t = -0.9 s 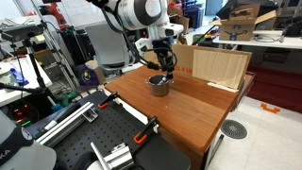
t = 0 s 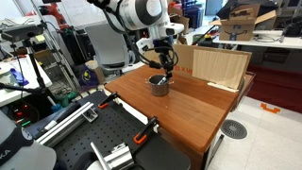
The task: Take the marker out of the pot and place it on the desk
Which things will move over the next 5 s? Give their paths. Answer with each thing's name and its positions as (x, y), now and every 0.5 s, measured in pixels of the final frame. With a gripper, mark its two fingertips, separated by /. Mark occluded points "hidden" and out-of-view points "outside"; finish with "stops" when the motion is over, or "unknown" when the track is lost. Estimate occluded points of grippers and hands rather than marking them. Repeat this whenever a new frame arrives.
black and white marker: (161, 82) (155, 67) (149, 53) (137, 62) (136, 75) (140, 80) stops
gripper: (170, 77)/(169, 76) (170, 70)/(169, 69) (160, 43)/(159, 42) (144, 55)/(142, 54) (146, 69)/(144, 68) (150, 75)/(148, 74) (152, 79)/(150, 78) (153, 79)/(148, 76) (154, 76)/(147, 73) (145, 61)/(137, 58) (138, 56)/(130, 54)

